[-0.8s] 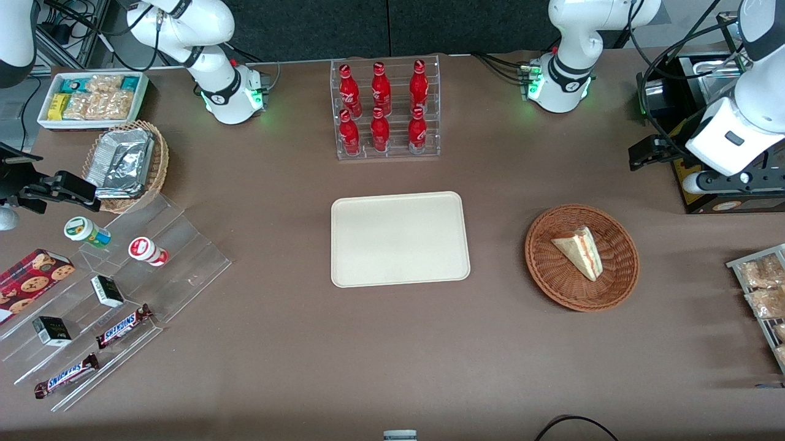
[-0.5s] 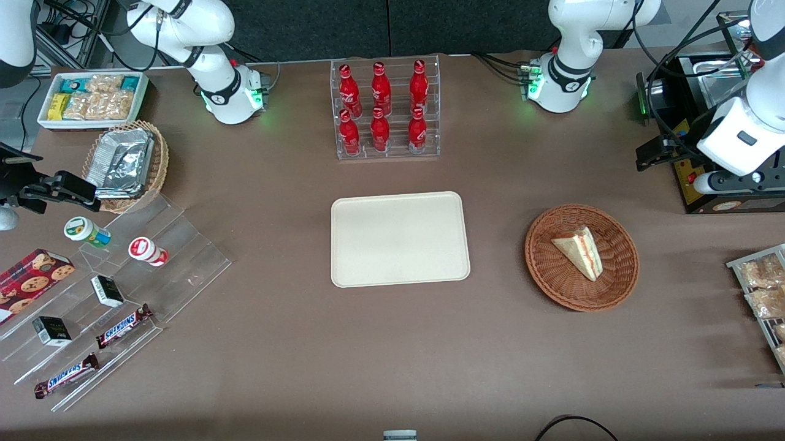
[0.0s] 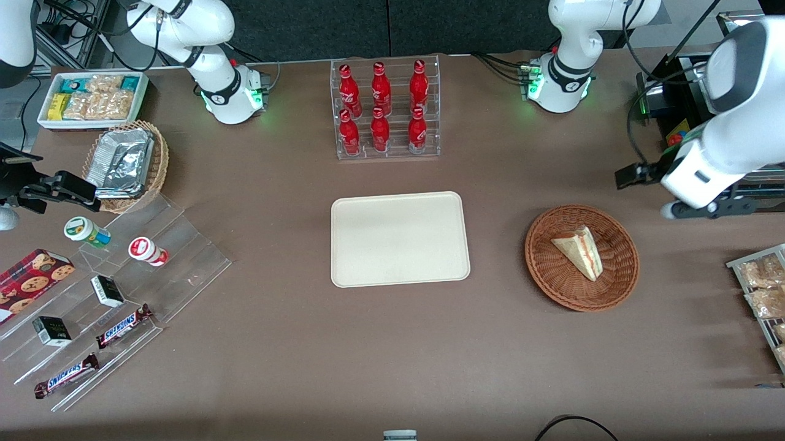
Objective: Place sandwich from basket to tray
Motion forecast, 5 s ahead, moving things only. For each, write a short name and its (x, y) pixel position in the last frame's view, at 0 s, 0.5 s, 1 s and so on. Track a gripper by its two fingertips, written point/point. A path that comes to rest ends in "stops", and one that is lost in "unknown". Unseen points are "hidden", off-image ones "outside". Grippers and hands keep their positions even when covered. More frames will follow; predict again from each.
triangular sandwich: (580, 251) (580, 251) (580, 251) (580, 251) (580, 251) (582, 252) (560, 251) (501, 245) (447, 243) (413, 243) (401, 242)
gripper: (621, 185)/(665, 181) (598, 223)/(634, 211) (578, 247)/(606, 228) (568, 248)/(594, 229) (569, 250)/(584, 237) (574, 246)/(579, 242) (573, 240)/(578, 237) (496, 225)/(502, 223) (443, 224)/(449, 223) (408, 227)/(414, 227) (401, 230)/(407, 230)

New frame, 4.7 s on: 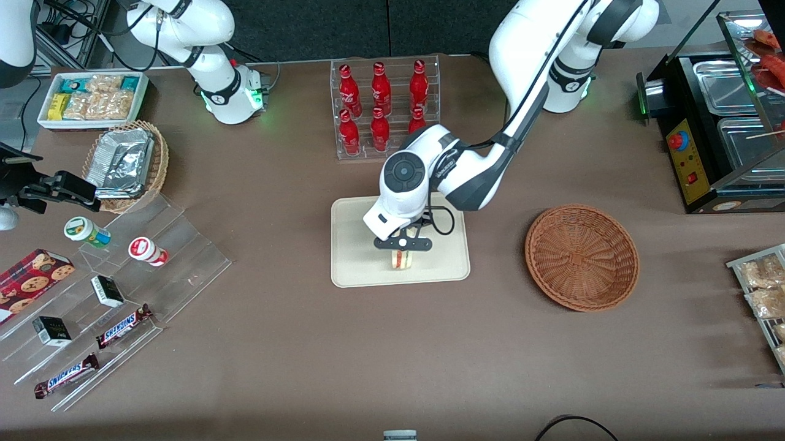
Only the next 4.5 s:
gripper: (402, 228)/(408, 228) (401, 230)/(407, 230) (400, 228)/(406, 228) (402, 229)/(408, 229) (391, 229)/(418, 228) (388, 232)/(421, 232) (418, 235)/(455, 236) (484, 251)/(524, 251) (554, 251)/(595, 250) (592, 219)/(635, 218)

